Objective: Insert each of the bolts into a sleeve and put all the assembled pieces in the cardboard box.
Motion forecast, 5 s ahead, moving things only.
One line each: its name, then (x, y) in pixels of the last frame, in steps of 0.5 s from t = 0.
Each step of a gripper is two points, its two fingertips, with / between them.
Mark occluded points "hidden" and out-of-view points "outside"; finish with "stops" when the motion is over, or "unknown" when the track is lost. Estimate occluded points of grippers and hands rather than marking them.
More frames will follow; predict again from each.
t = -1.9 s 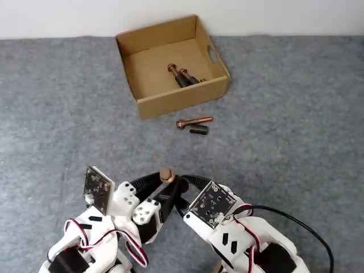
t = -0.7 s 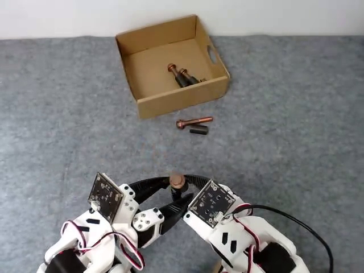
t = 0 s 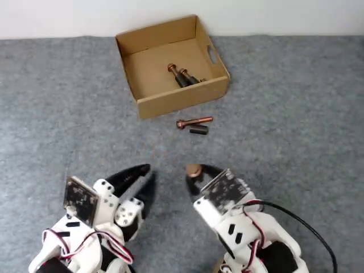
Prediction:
short copper bolt: (195, 173) (198, 131) (201, 90) (200, 59) (185, 69) (169, 79) (156, 88) stops
black sleeve: (195, 176) hidden hidden hidden hidden hidden hidden (157, 89) stops
left gripper: (149, 167)/(155, 172) (135, 168)/(141, 172) (122, 170)/(126, 172) (111, 172)/(115, 172) stops
right gripper: (188, 177)/(200, 167) (192, 136)/(204, 128) (197, 94)/(208, 89) (198, 64)/(209, 60) (184, 75)/(194, 70) (170, 86)/(179, 81) (161, 95)/(170, 89) (168, 102)/(180, 95) (182, 119)/(193, 109) (192, 132)/(199, 118) (193, 135)/(199, 121)

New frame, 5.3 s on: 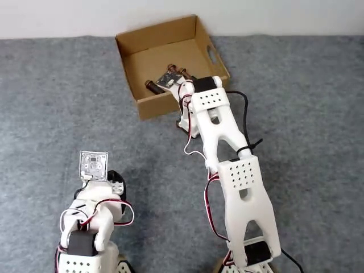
long copper bolt: (194, 122) (194, 122) (194, 122) (196, 128) (206, 142) (216, 155) stops
left gripper: (111, 172)/(115, 172) (111, 172)/(115, 172) (111, 172)/(115, 172) (111, 172)/(115, 172) (110, 170)/(114, 171) (111, 162)/(115, 163) (112, 152)/(116, 153) (138, 150)/(142, 152) (171, 147)/(177, 151) (199, 143)/(209, 149) (211, 148)/(222, 155)
right gripper: (194, 137)/(199, 123) (197, 142)/(199, 125) (192, 120)/(199, 112) (195, 126)/(201, 117) (203, 118)/(210, 110) (230, 109)/(238, 103) (261, 128)/(272, 125) (269, 161)/(284, 164) (274, 184)/(292, 191) (278, 187)/(297, 196) (278, 187)/(297, 196)

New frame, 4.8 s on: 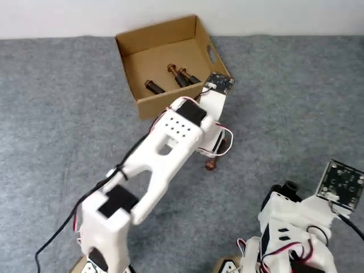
long copper bolt: (216, 155) (216, 155) (214, 151) (196, 142) (167, 143) (147, 157) (135, 165) stops
left gripper: (209, 143)/(221, 150) (211, 153)/(223, 160) (209, 152)/(221, 157) (192, 144)/(201, 146) (163, 145)/(171, 146) (146, 154)/(148, 156) (130, 153)/(143, 146) (126, 141)/(138, 149) (134, 146)/(135, 163) (140, 154)/(140, 171) (142, 159)/(141, 173)

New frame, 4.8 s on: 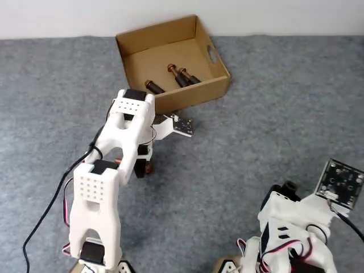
long copper bolt: (135, 165) (135, 162) hidden hidden (152, 127) (159, 130) (168, 139) (172, 143) (167, 142) (172, 147) (180, 158)
black sleeve: (288, 190) (288, 190) (284, 188) (280, 185) (242, 166) (204, 157) (189, 158) (185, 159) stops
left gripper: (141, 159)/(140, 177) (143, 159)/(142, 168) (145, 155)/(148, 161) (147, 150)/(154, 155) (145, 124)/(156, 126) (148, 123)/(164, 124) (155, 130)/(172, 131) (159, 133)/(175, 133) (153, 131)/(168, 131) (161, 138)/(176, 139) (167, 148)/(188, 155)
right gripper: (276, 187)/(296, 196) (276, 187)/(296, 196) (272, 185)/(291, 193) (268, 183)/(287, 190) (233, 167)/(249, 168) (195, 159)/(209, 153) (180, 160)/(194, 150) (177, 163)/(190, 151) stops

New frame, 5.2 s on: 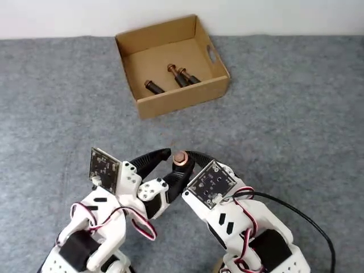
long copper bolt: (184, 163) (196, 156) (235, 140) (221, 99) (206, 58) (199, 64) hidden (197, 75) stops
black sleeve: (184, 163) (195, 156) (234, 142) hidden hidden hidden hidden hidden (200, 77) stops
left gripper: (169, 151)/(193, 161) (151, 147)/(180, 158) (114, 154)/(120, 155) (117, 162)/(122, 163) (121, 171)/(125, 172) stops
right gripper: (177, 165)/(189, 153) (186, 157)/(200, 146) (224, 140)/(242, 140) (213, 102)/(228, 101) (203, 63)/(214, 61) (196, 70)/(206, 66) (196, 77)/(208, 71) (198, 68)/(214, 64) (219, 71)/(237, 70) (234, 70)/(255, 70) (247, 115)/(268, 118)

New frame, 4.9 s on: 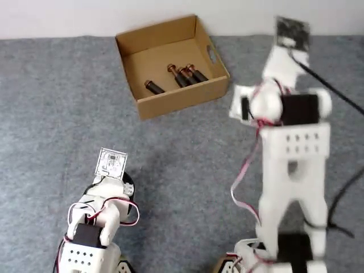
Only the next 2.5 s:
right gripper: (247, 104)/(268, 106) (247, 163)/(266, 167) (253, 178)/(260, 180) (248, 194)/(254, 195) (248, 200)/(253, 199) (249, 201)/(254, 200)

